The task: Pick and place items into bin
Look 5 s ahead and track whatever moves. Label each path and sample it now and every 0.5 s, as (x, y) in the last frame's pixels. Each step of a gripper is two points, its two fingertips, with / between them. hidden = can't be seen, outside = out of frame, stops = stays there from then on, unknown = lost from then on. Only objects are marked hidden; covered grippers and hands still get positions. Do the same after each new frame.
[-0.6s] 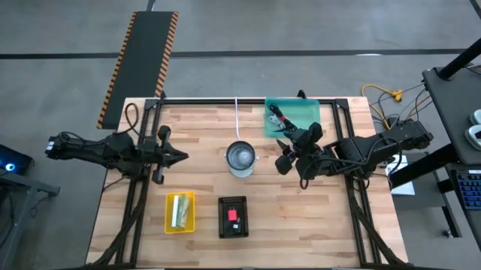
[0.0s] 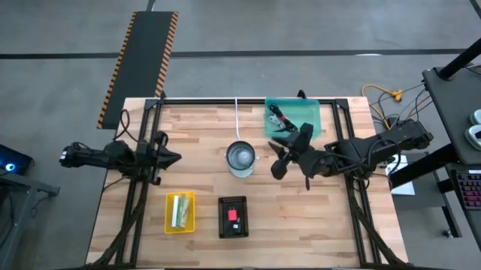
robot's right gripper: (269, 141)/(272, 138) (247, 157)/(247, 156) (279, 150)/(279, 150) (301, 150)/(301, 150) (304, 149)/(304, 149) (301, 157)/(301, 157) (301, 162)/(301, 162) stops

